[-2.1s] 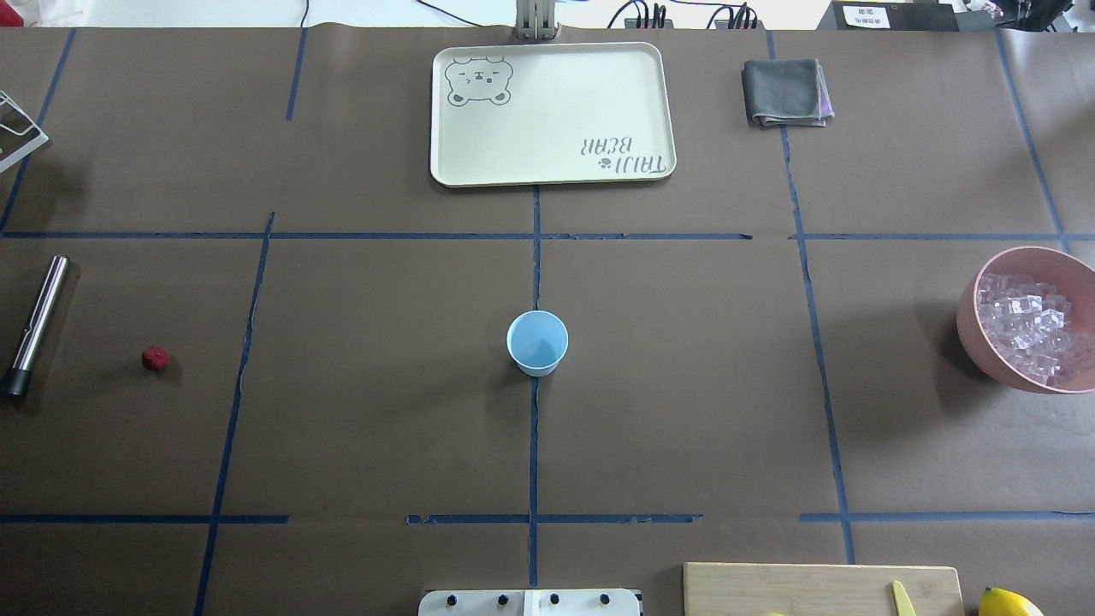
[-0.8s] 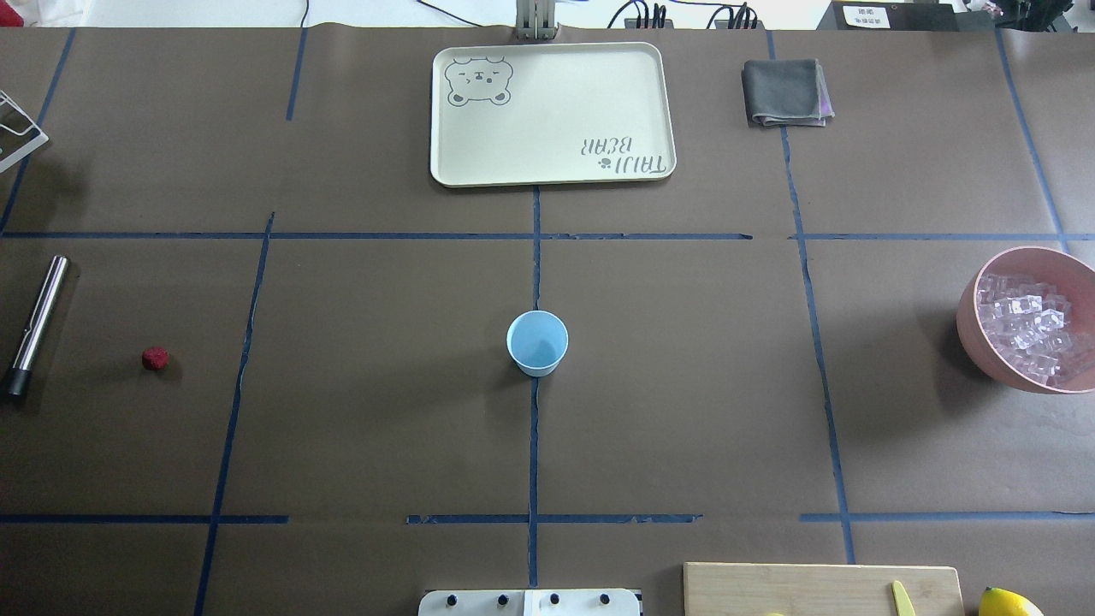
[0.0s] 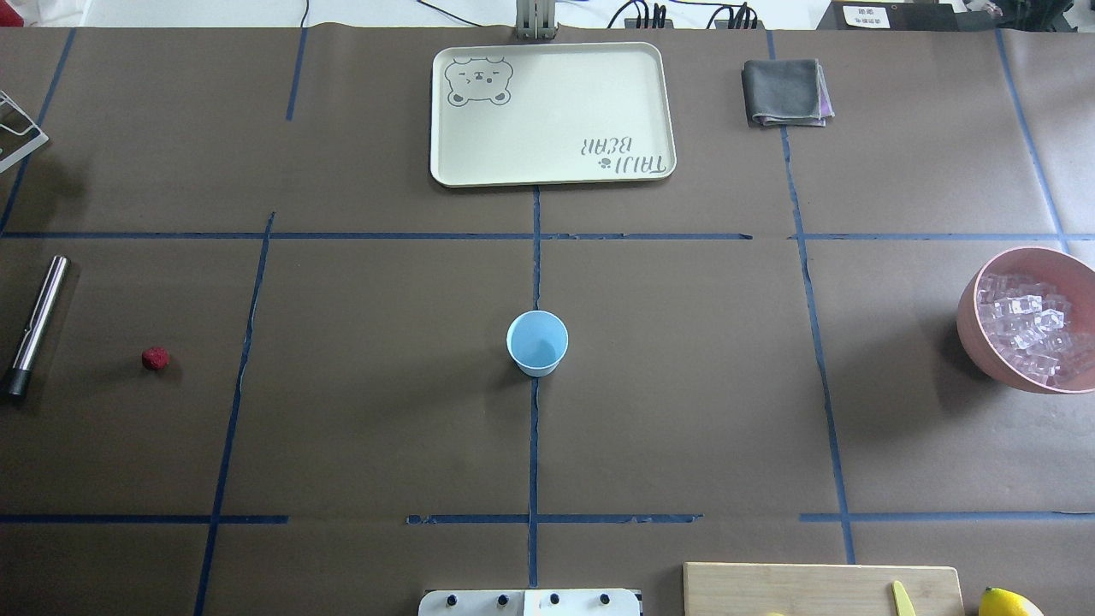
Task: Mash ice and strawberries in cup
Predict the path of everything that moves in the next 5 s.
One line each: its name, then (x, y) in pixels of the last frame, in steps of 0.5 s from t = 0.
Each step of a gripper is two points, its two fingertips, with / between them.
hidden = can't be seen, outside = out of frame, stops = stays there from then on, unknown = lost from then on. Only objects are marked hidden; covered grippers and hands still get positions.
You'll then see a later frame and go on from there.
clear ice cube: (1006, 332) (1006, 332) (1006, 332) (1006, 332) (1006, 332) (1006, 332) (1006, 332) (1003, 322) (1000, 311) (980, 303) (819, 317)
robot's right gripper: outside outside (1027, 305)/outside (1002, 325)/(1068, 346) (1003, 333)/(1066, 352) (1003, 331)/(1062, 350) (1006, 331)/(1060, 348) (1015, 336)/(1039, 345) (1007, 316)/(1031, 325) (943, 281)/(966, 290) (753, 287)/(774, 298)

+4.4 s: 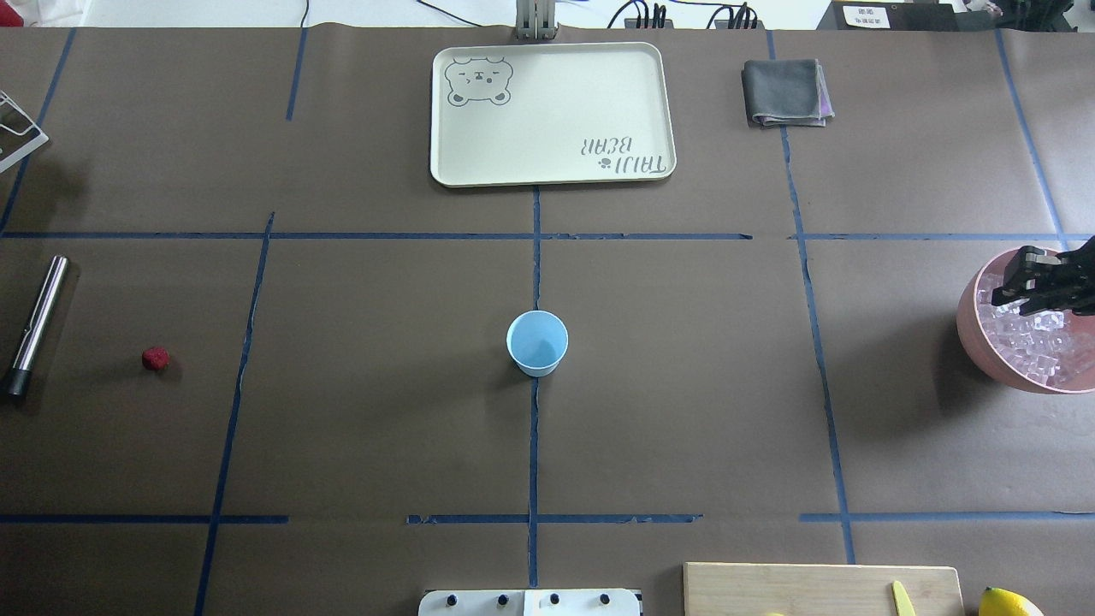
clear ice cube: (997, 301) (836, 315) (675, 329) (548, 343) (540, 354) stops
robot's right gripper: (960, 283)/(983, 292) (775, 284)/(796, 296) (588, 309)/(610, 322) (539, 335)/(560, 347) (524, 334)/(551, 349) (519, 317)/(580, 351) (689, 280)/(755, 308) (933, 294)/(1004, 299) (1032, 328)/outside (1034, 331)/outside (1022, 322)/(1086, 315)

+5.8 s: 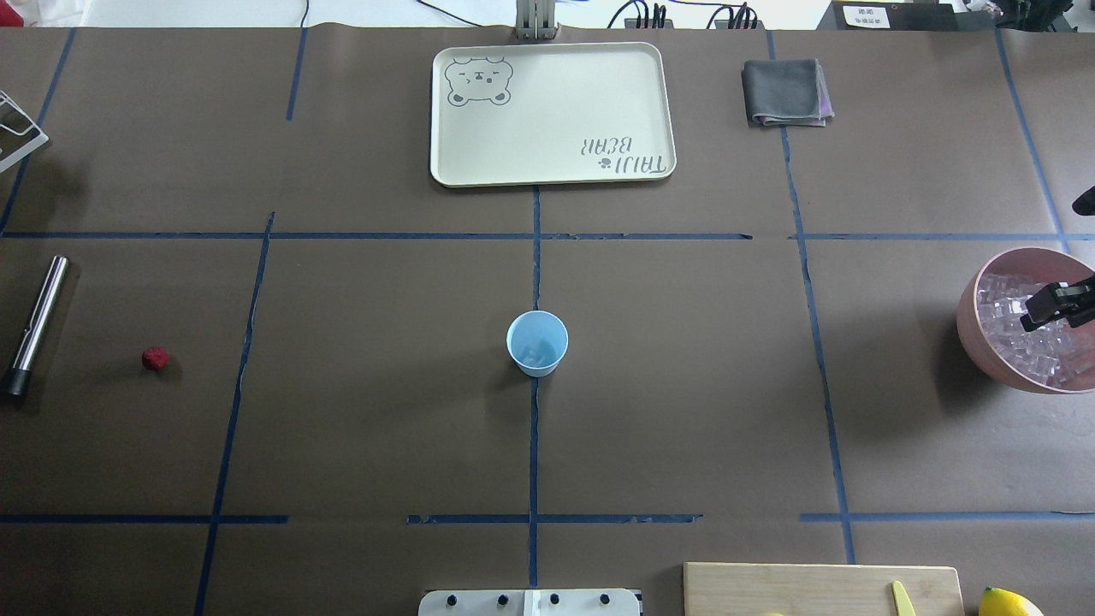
clear ice cube: (1021, 308) (1021, 308) (1015, 308) (900, 317) (785, 326) (642, 336) (540, 341) (529, 346) (534, 351) stops
robot's right gripper: (1025, 325)/(1075, 320) (1034, 326)/(1056, 323) (1031, 322)/(1046, 320) (1010, 325)/(1026, 324) (843, 311)/(859, 314) (619, 342)/(636, 349) (524, 337)/(540, 345) (520, 338)/(536, 346) (505, 327)/(560, 354) (579, 295)/(643, 327) (767, 286)/(834, 304)

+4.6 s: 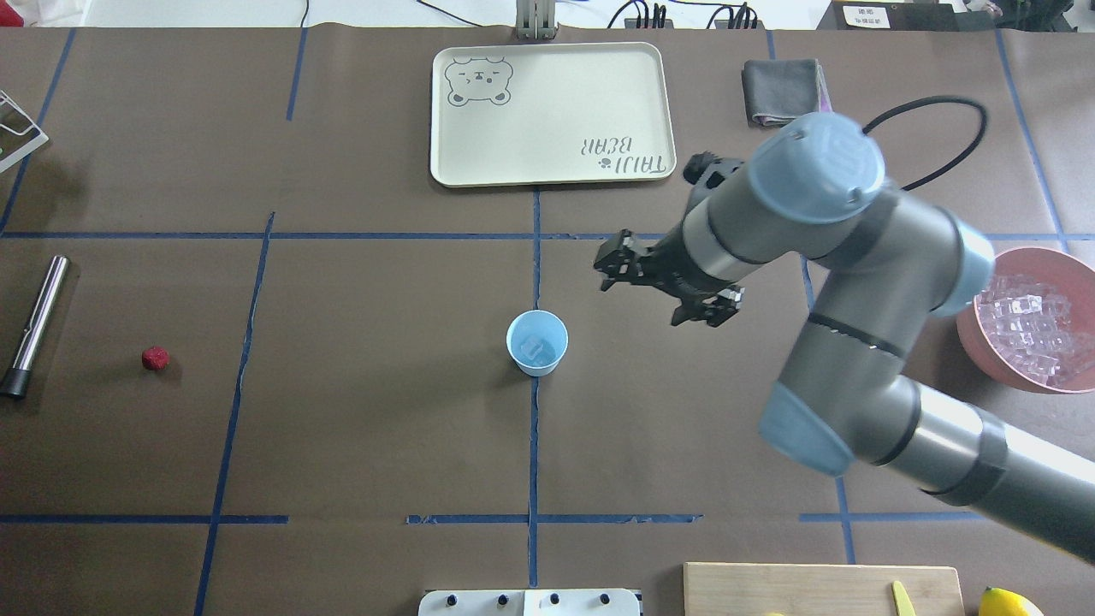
clear ice cube: (1018, 310) hidden (1018, 310) (1018, 310) (1018, 310) (1018, 310) (1018, 310) (1016, 309) (1014, 308) (1010, 306) (856, 312)
robot's right gripper: (609, 286)/(673, 318) (798, 292)/(865, 305) (970, 308)/(1035, 295) (1045, 308)/outside (1036, 303)/(1091, 282) (1025, 304)/(1081, 290) (1020, 308)/(1076, 298) (1010, 320)/(1065, 309) (1009, 320)/(1048, 312) (1012, 304)/(1027, 300) (887, 277)/(904, 277)

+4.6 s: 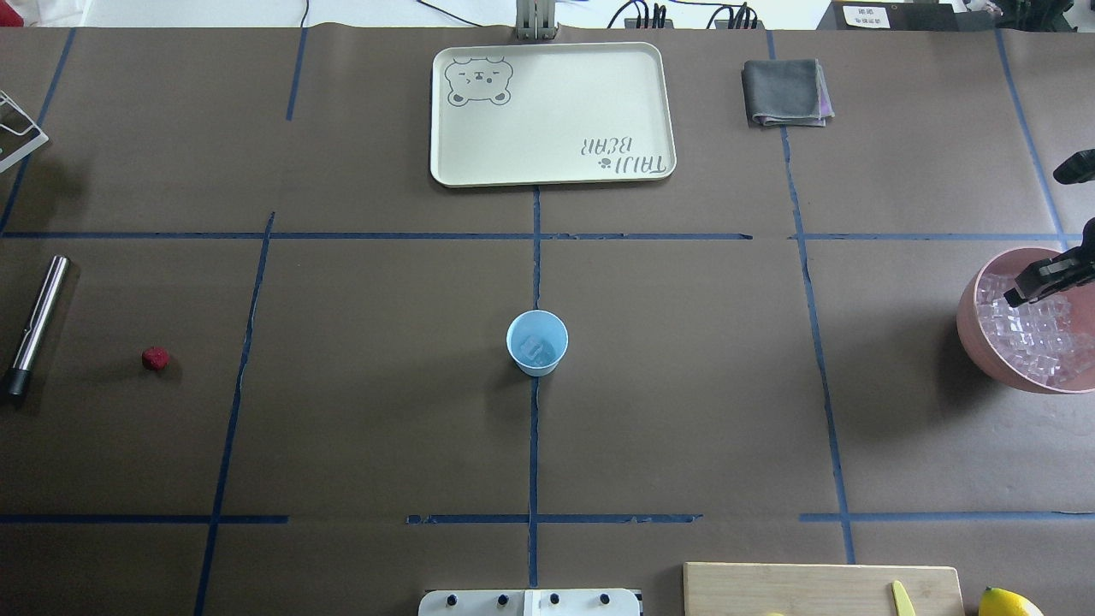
clear ice cube: (1008, 305) (824, 313) (641, 322) (548, 330) (545, 337) (542, 344) stops
robot's left gripper: outside outside outside outside outside outside outside outside/(35, 315) (64, 331)/(127, 336) (114, 347)/(175, 350) (122, 355)/(183, 357)
robot's right gripper: (1009, 298)/(1024, 295) (836, 279)/(853, 280) (604, 317)/(622, 322) (530, 326)/(548, 332) (531, 330)/(549, 335) (519, 328)/(561, 340) (557, 301)/(625, 321) (719, 270)/(786, 283) (803, 266)/(871, 275) (851, 274)/(919, 279) (856, 275)/(923, 281)

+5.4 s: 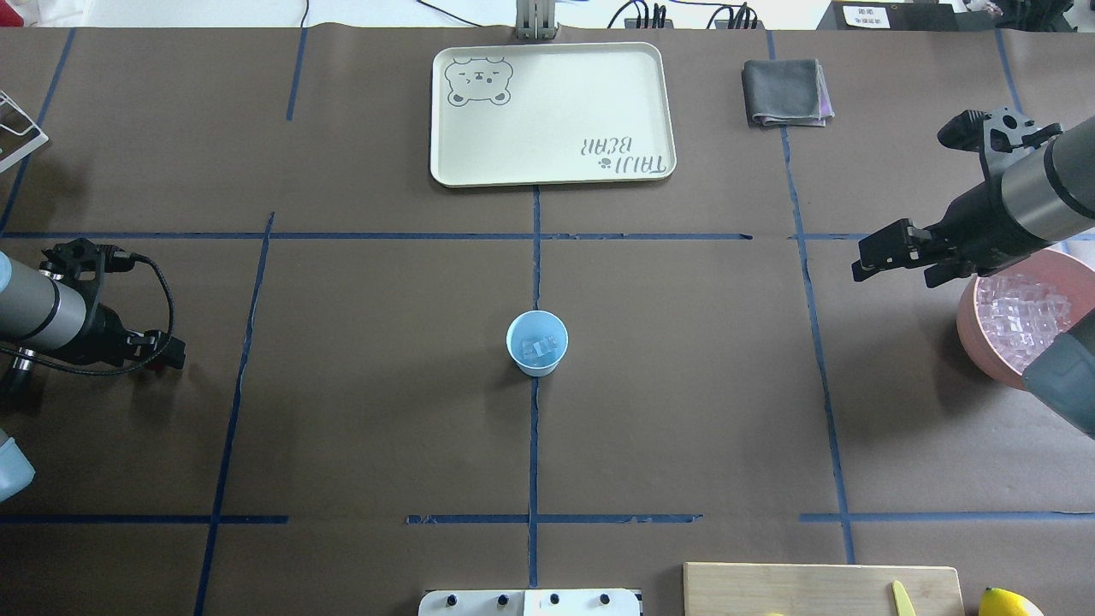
red strawberry: hidden hidden hidden (418, 322) (524, 342) (535, 347) (532, 357) stops
robot's left gripper: (128, 361)/(186, 363) (155, 362)/(180, 363) (242, 326)/(262, 324) (419, 328)/(439, 321) (517, 349)/(538, 341) (526, 344)/(548, 336) (496, 341)/(548, 322) (327, 285)/(386, 272) (65, 247)/(117, 258) outside/(34, 257) outside/(49, 261)
robot's right gripper: (854, 275)/(922, 280) (852, 275)/(920, 280) (851, 274)/(918, 278) (854, 273)/(921, 278) (854, 273)/(922, 278) (852, 272)/(919, 277) (853, 272)/(921, 278) (867, 269)/(935, 276) (911, 266)/(981, 274) (946, 260)/(1017, 271) (952, 259)/(1024, 270)

